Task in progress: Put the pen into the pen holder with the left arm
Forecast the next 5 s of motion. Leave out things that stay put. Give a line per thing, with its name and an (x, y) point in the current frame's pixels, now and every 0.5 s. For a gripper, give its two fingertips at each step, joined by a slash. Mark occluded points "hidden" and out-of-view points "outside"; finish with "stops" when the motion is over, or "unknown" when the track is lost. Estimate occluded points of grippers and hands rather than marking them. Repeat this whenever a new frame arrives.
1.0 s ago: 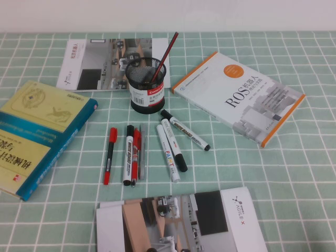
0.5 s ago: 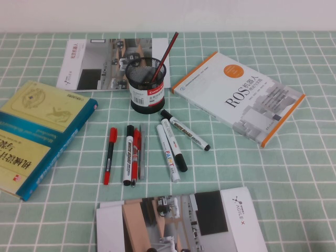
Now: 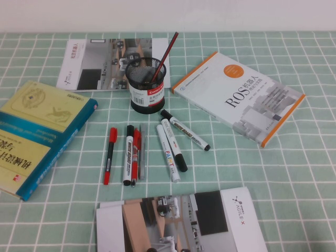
black pen with red cap and red end: (110, 156) (110, 156) (110, 156) (110, 156) (110, 156) (110, 156) (110, 156) (109, 156) (112, 145) (130, 88) (125, 33)
robot's left gripper: outside outside outside (10, 165)/(10, 165) (81, 157)/(81, 157) (105, 141)/(105, 141) (99, 144)/(116, 146) (101, 158)/(115, 159) (108, 158)/(111, 159) (131, 83)/(134, 84) (129, 31)/(132, 31)

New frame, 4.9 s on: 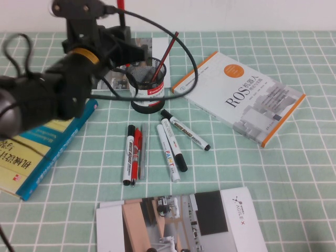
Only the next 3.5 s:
black pen with red cap and red end: (124, 31) (132, 45) (140, 59) (147, 72) (149, 77) stops
robot's left gripper: (124, 31)/(127, 31) (135, 46)/(137, 46) (137, 60)/(146, 62) (125, 44)/(132, 45) (69, 40)/(69, 40) (20, 140)/(20, 140) outside outside

